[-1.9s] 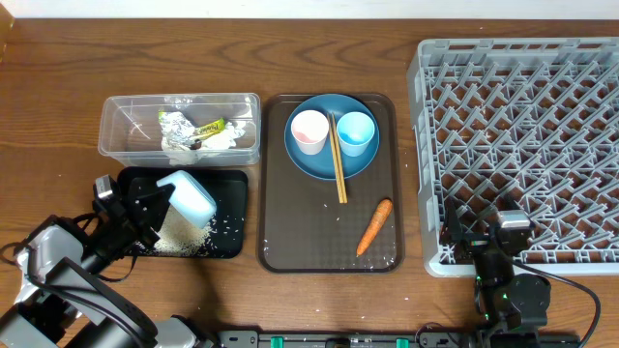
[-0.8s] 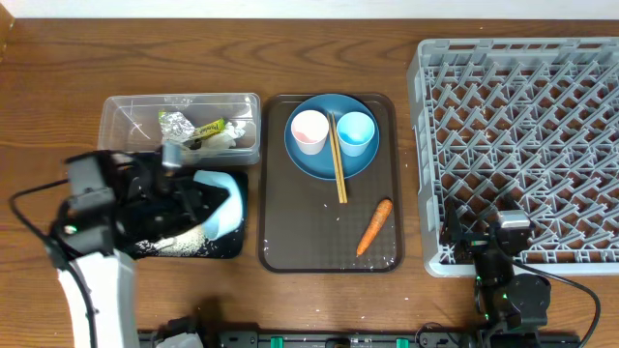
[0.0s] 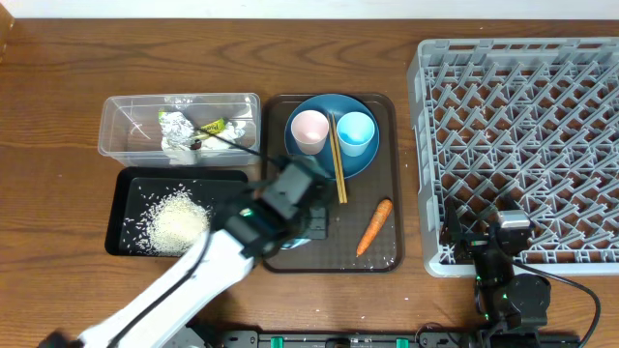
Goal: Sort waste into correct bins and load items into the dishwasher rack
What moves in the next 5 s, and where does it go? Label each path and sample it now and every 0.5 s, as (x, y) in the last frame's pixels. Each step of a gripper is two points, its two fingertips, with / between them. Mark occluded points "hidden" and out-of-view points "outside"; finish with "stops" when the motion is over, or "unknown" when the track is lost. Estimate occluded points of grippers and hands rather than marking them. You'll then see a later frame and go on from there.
light blue bowl: (295, 220) (306, 221) stops
orange carrot: (374, 226) (374, 226) (374, 226) hidden hidden hidden hidden hidden hidden (199, 215) (208, 210)
robot's left gripper: (317, 215)/(319, 215) (322, 216)/(334, 217) (323, 200)/(343, 203) (377, 223)/(389, 229) (368, 217)/(389, 228) (366, 222)/(385, 232) (377, 225)/(386, 230) (368, 195)/(377, 199) (211, 195)/(220, 191) (197, 215)/(203, 208) (205, 211)/(209, 204)

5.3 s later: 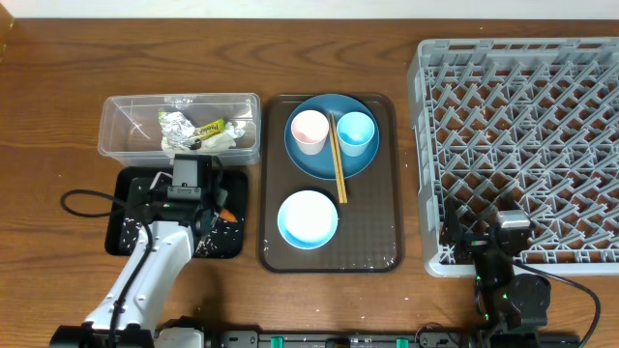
robot's left gripper: (207, 206)/(211, 197) (205, 205)/(214, 190) (226, 173)/(242, 162) (271, 168)/(295, 165) (294, 185)/(318, 182) (313, 181)/(335, 180) (296, 179)/(321, 176) (269, 174)/(312, 168) (220, 181)/(267, 169) stops

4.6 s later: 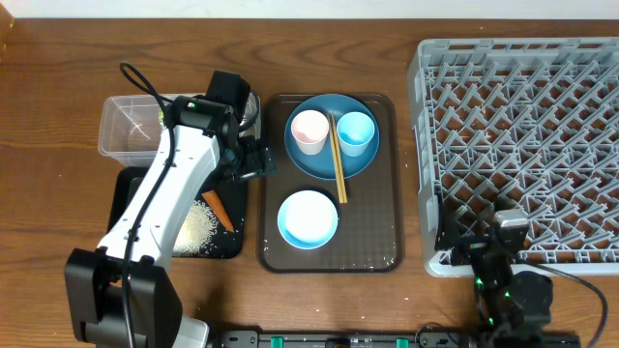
robot's right gripper: (441, 205)/(492, 200) (455, 202)/(511, 195) (434, 141)/(461, 146) (368, 160)/(377, 161) (342, 184)/(351, 183) (348, 186)/(352, 186) (342, 188)/(350, 187) stops

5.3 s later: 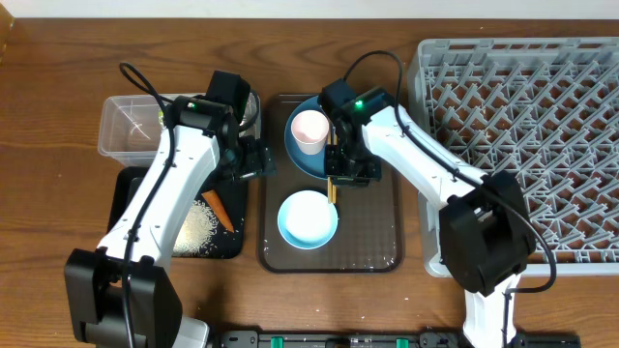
wooden chopstick: (335, 158) (334, 158) (336, 158) (337, 154) (348, 140) (422, 74) (445, 79) (437, 110) (439, 138) (440, 147) (440, 147)
robot's right gripper: (339, 184)/(347, 185) (334, 185)/(342, 186) (339, 190)/(344, 191) (345, 194)/(345, 194) (345, 177)/(345, 177) (444, 134)/(444, 134) (458, 145)/(458, 145) (442, 169)/(456, 167) (432, 168)/(451, 167) (332, 161)/(372, 166) (318, 181)/(336, 184)

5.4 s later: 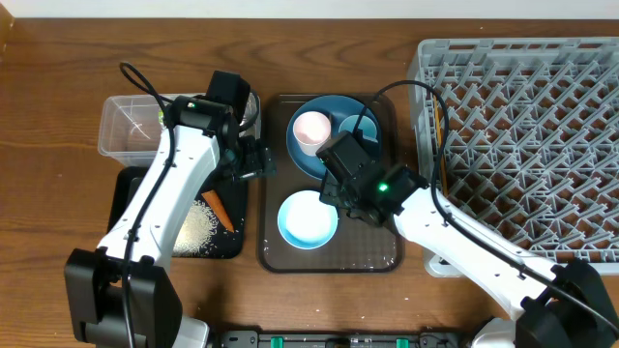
wooden chopstick: (329, 159) (329, 159) (330, 159) (335, 144) (360, 135) (413, 135) (445, 138) (440, 146) stops
robot's right gripper: (329, 184)/(344, 188) (331, 190)/(345, 194) (326, 196)/(336, 199) (333, 193)/(333, 193) (365, 183)/(365, 183) (457, 181)/(457, 181) (454, 184)/(454, 184) (437, 187)/(462, 185) (428, 182)/(446, 180) (415, 200)/(438, 198) (423, 220)/(445, 219)

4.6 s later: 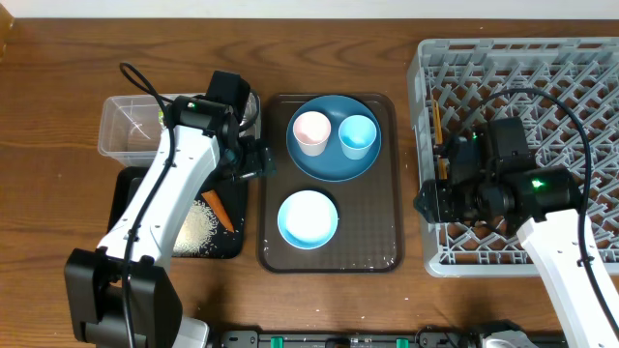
light blue bowl: (308, 219) (308, 219) (308, 219) (310, 219) (312, 218) (312, 218) (314, 217) (326, 230) (328, 234) stops
robot's left gripper: (219, 181)/(265, 169) (237, 185)/(266, 177) (274, 229)/(293, 228) (282, 235)/(299, 234) (282, 226)/(289, 226) (285, 221)/(286, 221) (288, 223)/(289, 223) (300, 237)/(301, 237) stops
robot's right gripper: (415, 204)/(439, 202) (424, 220)/(446, 219) (424, 222)/(450, 220) (424, 221)/(451, 220) (424, 221)/(451, 220) (414, 222)/(461, 219) (395, 217)/(412, 212) (368, 215)/(373, 213) (354, 222)/(367, 216) (350, 224)/(360, 220) (347, 230)/(355, 226)

